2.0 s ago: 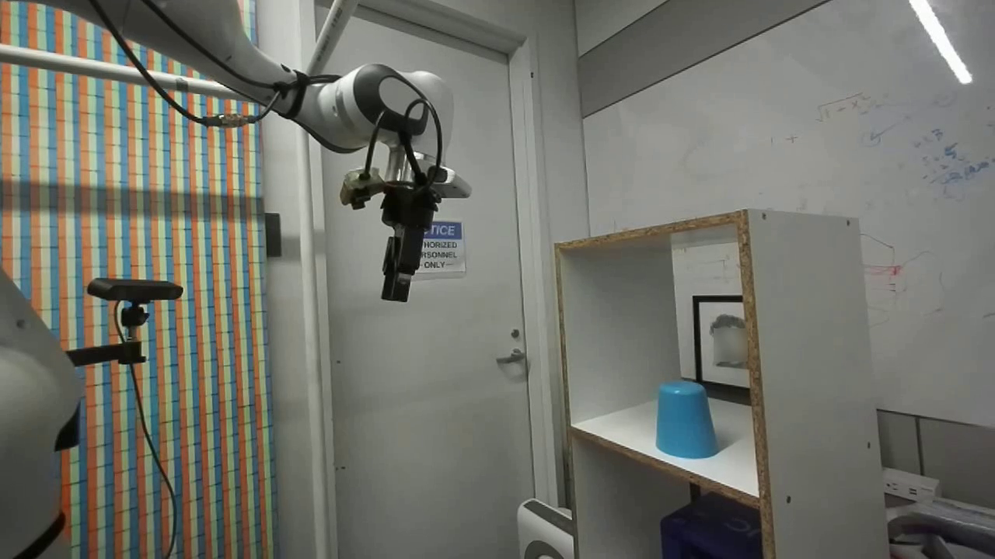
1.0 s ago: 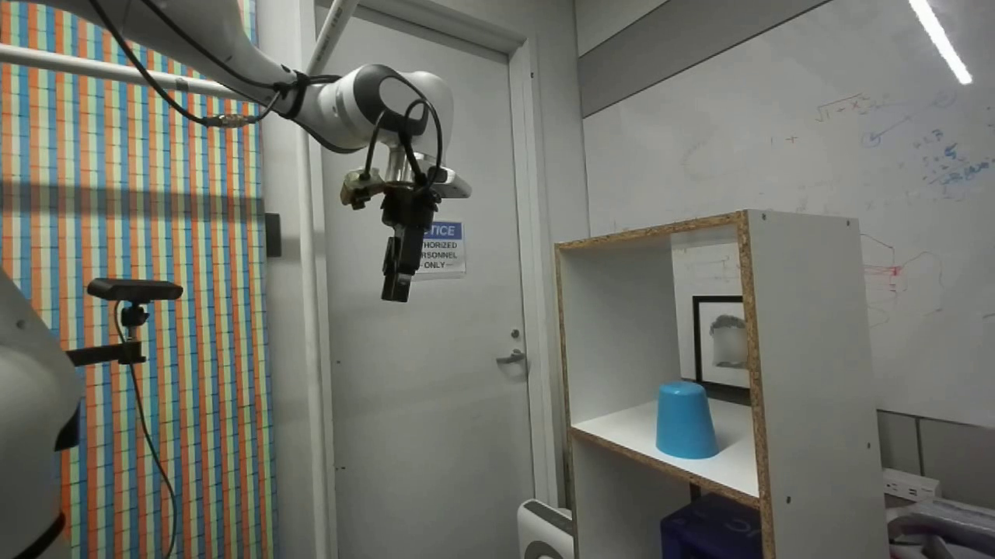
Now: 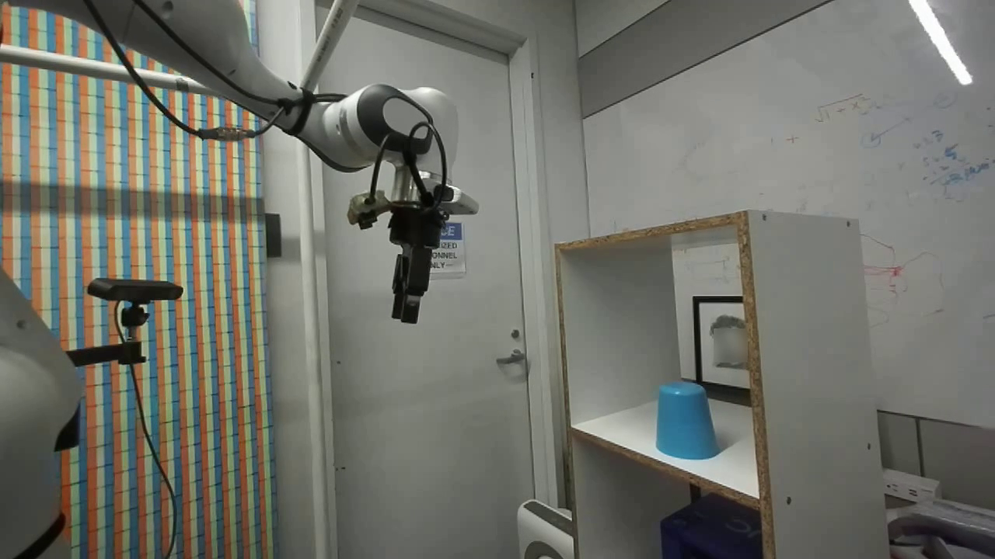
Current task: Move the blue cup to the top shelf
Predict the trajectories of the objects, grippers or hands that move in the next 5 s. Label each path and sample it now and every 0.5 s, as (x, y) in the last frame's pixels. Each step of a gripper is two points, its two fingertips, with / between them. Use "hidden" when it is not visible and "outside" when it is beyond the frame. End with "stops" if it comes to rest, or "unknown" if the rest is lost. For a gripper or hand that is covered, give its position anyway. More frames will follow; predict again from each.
gripper: (411, 322)/(401, 319) (457, 355)/(443, 351) (551, 354)/(526, 352) (629, 371)/(593, 363) (681, 386)/(640, 375) (677, 388)/(639, 371) (627, 413)/(594, 391) (628, 445)/(592, 423) (661, 406)/(620, 395) (674, 392)/(630, 382) (686, 395)/(639, 381)

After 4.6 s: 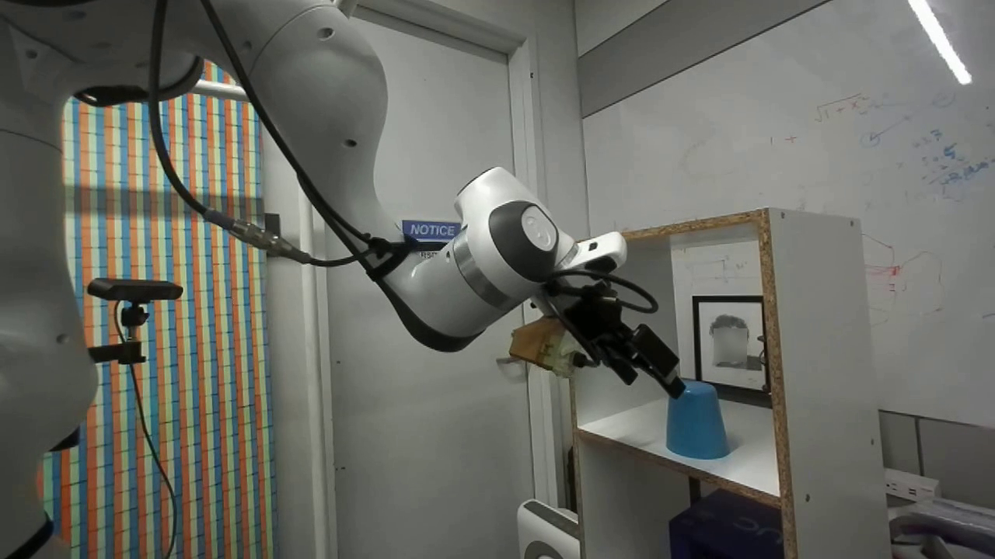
blue cup: (696, 421) (696, 421) (696, 421) (697, 421) (702, 418) (706, 416) (710, 418) (714, 418) (679, 414) (614, 414) (562, 417)
gripper: (677, 392)/(633, 381) (686, 399)/(639, 384) (693, 417)/(645, 397) (723, 430)/(671, 407) (722, 422)/(672, 396) (721, 414)/(675, 387) (725, 415)/(680, 388) (725, 410)/(692, 391) (692, 407)/(662, 388) (619, 404)/(596, 385) (573, 411)/(553, 394)

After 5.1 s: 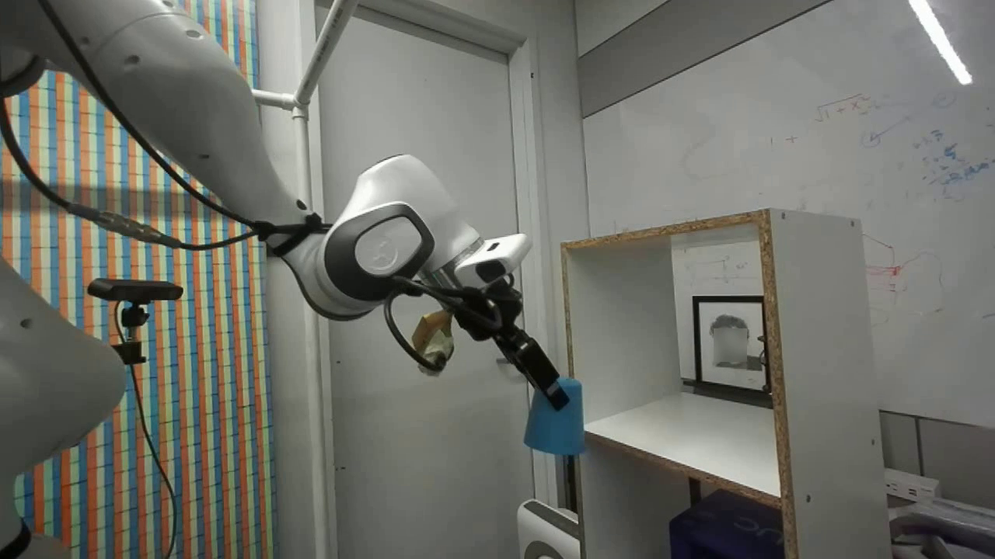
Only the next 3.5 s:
blue cup: (555, 418) (492, 309) (497, 194) (557, 189) (616, 184) (641, 190) (644, 206) (644, 206)
gripper: (561, 402)/(543, 387) (490, 292)/(479, 291) (494, 175)/(484, 184) (563, 144)/(549, 153) (622, 164)/(604, 171) (648, 172)/(629, 178) (648, 180)/(622, 186) (581, 224)/(560, 226)

